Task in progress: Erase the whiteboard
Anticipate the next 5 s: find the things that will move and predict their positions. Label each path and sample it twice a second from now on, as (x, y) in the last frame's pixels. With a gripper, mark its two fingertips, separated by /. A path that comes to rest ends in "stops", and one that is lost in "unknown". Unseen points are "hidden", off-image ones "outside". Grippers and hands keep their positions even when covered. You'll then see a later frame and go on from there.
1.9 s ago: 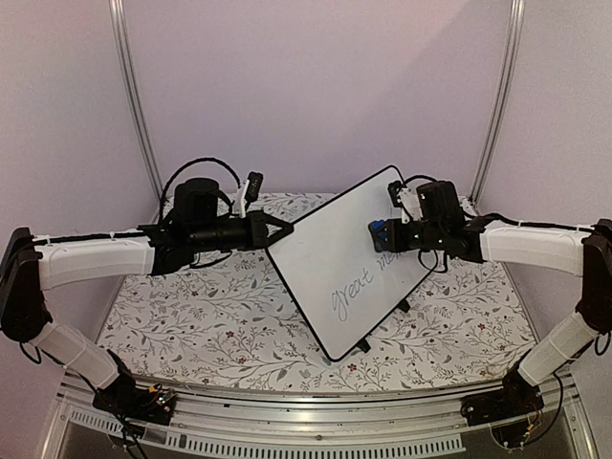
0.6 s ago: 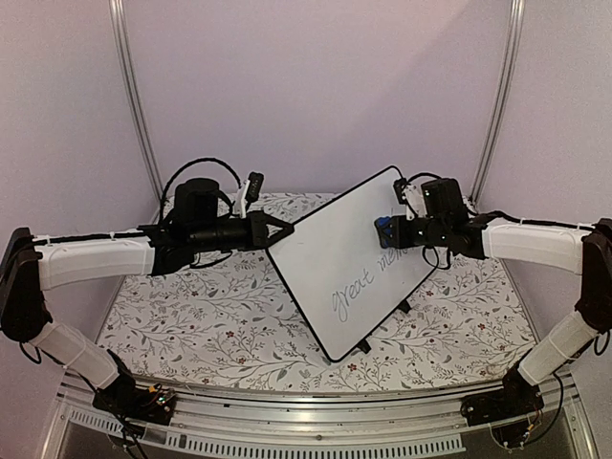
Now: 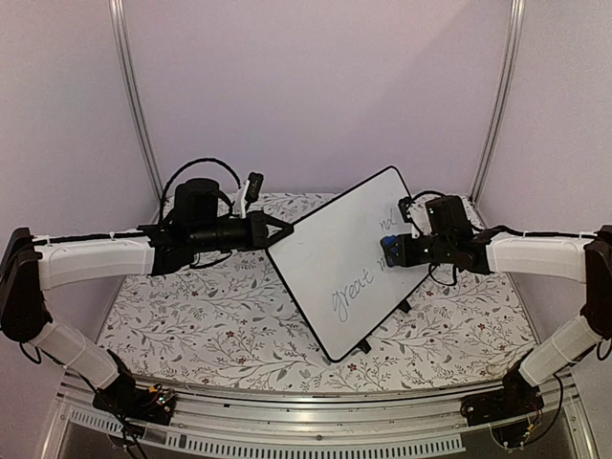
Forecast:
blue eraser: (390, 251) (386, 232) (394, 246) (395, 245) (395, 241) (394, 227) (399, 241) (394, 220) (394, 218) (396, 218) (401, 230)
robot's right gripper: (386, 248)/(394, 248) (382, 228)/(389, 227) (391, 243)/(398, 243) (386, 223)/(393, 223) (393, 244)/(401, 243) (390, 223)/(397, 223) (396, 240)/(403, 239) (390, 216)/(397, 216) (397, 236)/(404, 236) (393, 213)/(400, 213) (396, 229)/(403, 229)

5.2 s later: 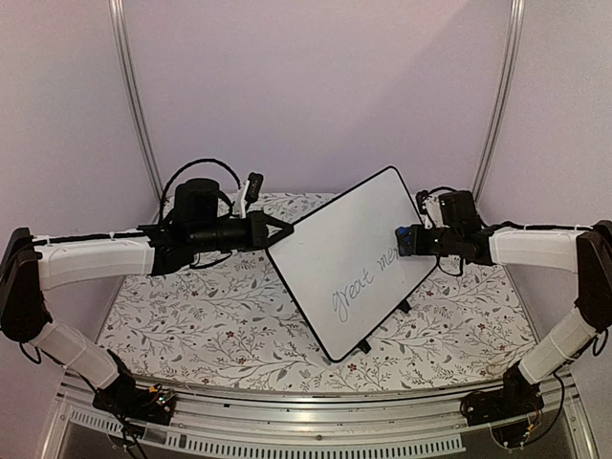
blue eraser: (404, 241) (400, 212) (404, 205) (403, 202) (395, 203) (374, 207) (349, 213) (319, 228) (302, 252) (303, 271) (318, 270)
robot's right gripper: (400, 239)/(407, 239) (398, 213)/(405, 214) (402, 201)/(410, 201) (400, 200)/(407, 200) (389, 201)/(396, 201) (376, 206)/(383, 205) (352, 211)/(360, 209) (313, 231)/(322, 227) (294, 256)/(303, 251) (296, 275)/(304, 270) (311, 277)/(319, 272)

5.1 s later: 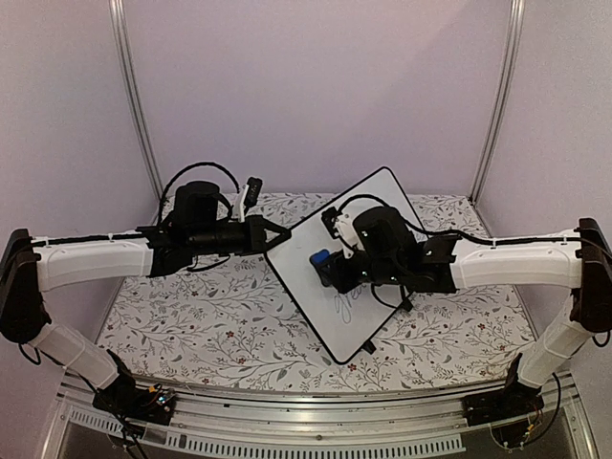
blue eraser: (323, 268) (337, 255) (322, 258) (294, 262) (291, 272) (315, 281) (343, 280) (347, 296) (346, 301) (348, 312) (358, 330)
robot's right gripper: (320, 267)/(328, 263) (336, 254)/(344, 251) (314, 268)/(322, 263) (283, 267)/(292, 262) (281, 271)/(289, 265) (316, 281)/(324, 276) (337, 277)/(345, 273) (343, 299)/(350, 294) (341, 304)/(348, 300) (343, 316)/(350, 311) (354, 331)/(361, 326)

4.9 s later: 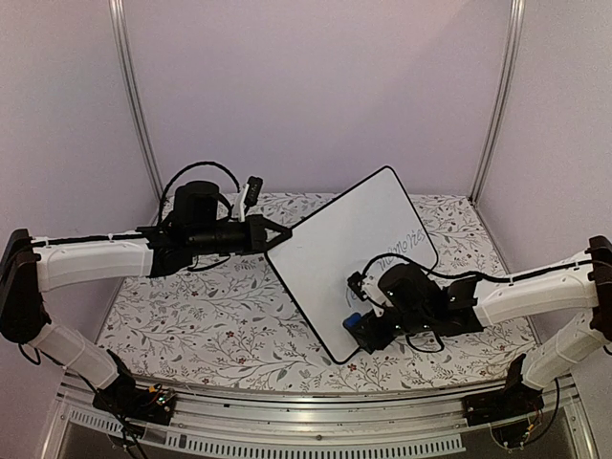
black-framed whiteboard: (353, 259) (354, 257) (352, 242) (347, 243) stops
blue eraser: (357, 329) (364, 336) (349, 302) (346, 284) (344, 275) (355, 303) (338, 273) (345, 279) (347, 276) (350, 273) (359, 293)
robot's left gripper: (291, 234)/(291, 234) (292, 231)/(292, 231) (297, 209)/(297, 209) (287, 214)/(288, 214) (286, 215)/(287, 215) stops
robot's right gripper: (354, 330)/(361, 325) (362, 336)/(370, 331) (347, 300)/(355, 295) (343, 284)/(350, 279) (341, 273)/(348, 269) (355, 310)/(363, 306) (330, 263)/(338, 259) (348, 290)/(356, 286) (352, 288)/(360, 285) (342, 267)/(350, 264) (361, 304)/(369, 300)

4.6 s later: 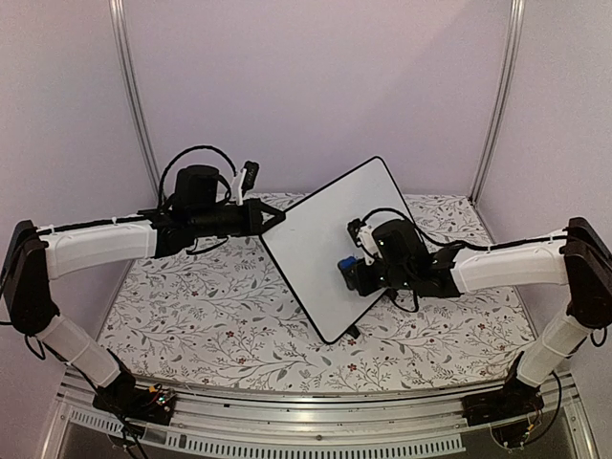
blue eraser: (350, 273) (360, 296) (344, 272) (350, 273) (357, 275) (359, 275) (363, 278) (358, 264) (359, 263) stops
robot's right gripper: (345, 274)/(353, 271) (360, 302)/(368, 299) (337, 267)/(345, 263) (359, 300)/(366, 296) (350, 265)/(358, 262) (359, 284)/(367, 280) (358, 275)/(365, 272) (358, 274)/(366, 271) (363, 281)/(370, 278) (357, 263)/(364, 260) (366, 280)/(374, 277)

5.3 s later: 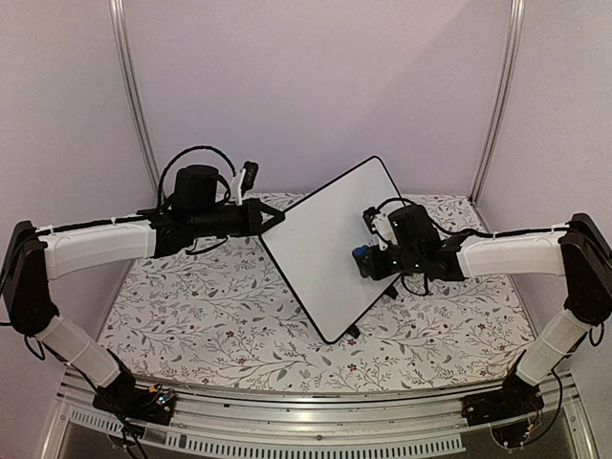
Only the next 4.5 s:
blue eraser: (363, 261) (370, 273) (363, 264) (351, 252) (355, 260) (363, 273) (366, 275) (366, 271) (365, 268) (365, 265)
robot's right gripper: (360, 260)/(368, 258) (369, 277)/(376, 275) (362, 266)/(369, 264) (341, 254)/(348, 251) (350, 260)/(357, 258) (360, 278)/(367, 277) (362, 271)/(368, 269) (363, 275)/(370, 274) (359, 262)/(365, 261) (363, 270)/(370, 270)

